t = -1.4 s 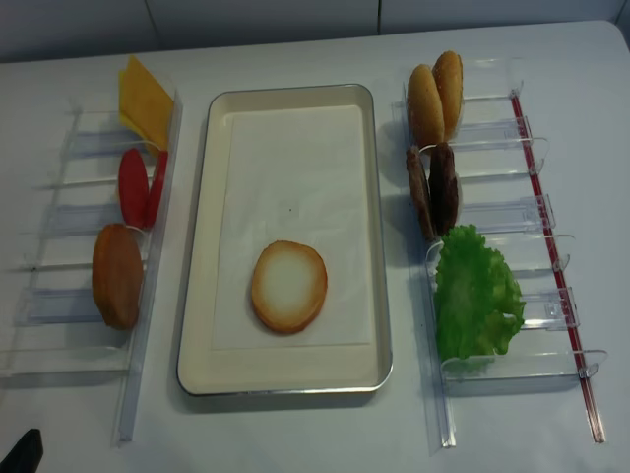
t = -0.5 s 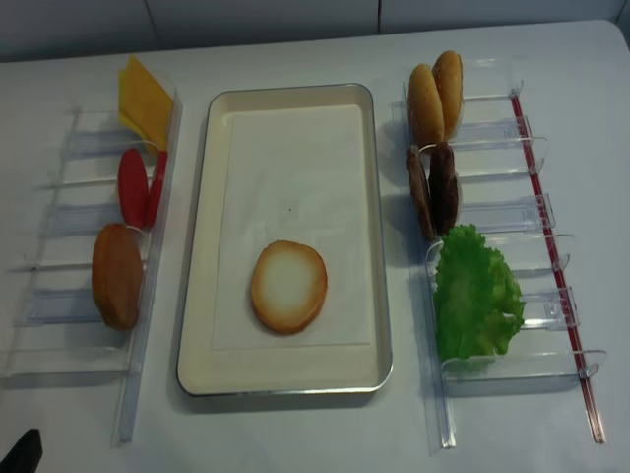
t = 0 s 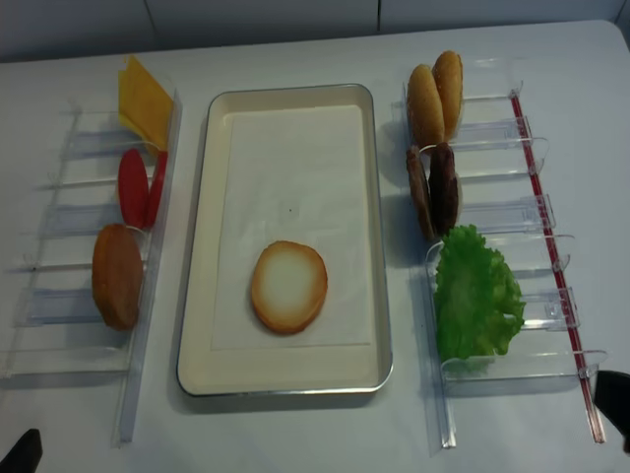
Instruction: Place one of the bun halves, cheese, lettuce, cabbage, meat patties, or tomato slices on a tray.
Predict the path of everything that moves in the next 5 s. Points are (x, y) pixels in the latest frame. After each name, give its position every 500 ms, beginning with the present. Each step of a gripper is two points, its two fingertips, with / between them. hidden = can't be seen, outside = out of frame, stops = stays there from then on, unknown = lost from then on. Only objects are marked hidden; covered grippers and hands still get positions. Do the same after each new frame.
round green lettuce leaf: (466, 295) (466, 295) (466, 295) (466, 296) (465, 297) (435, 294) (359, 281) (283, 269) (259, 271) (271, 277) (280, 280)
right gripper: outside outside (460, 298)/(502, 304) (454, 290)/(494, 294) (452, 280)/(480, 282) (434, 274)/(441, 276) (358, 262)/(365, 264) (282, 250)/(289, 252) (264, 250)/(270, 252) (284, 256)/(290, 256) (297, 258)/(303, 257)

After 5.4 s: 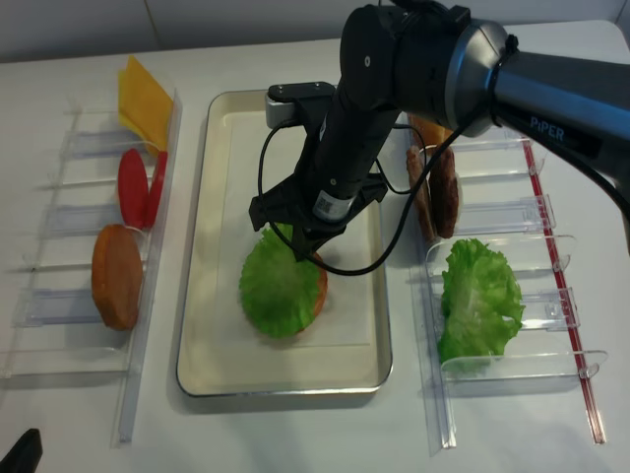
right gripper: (297, 258)/(303, 257) (299, 262)/(324, 251) (300, 265)/(345, 244) (296, 208)/(344, 182) (346, 107)/(401, 86) (480, 186)/(524, 181) outside outside outside outside outside

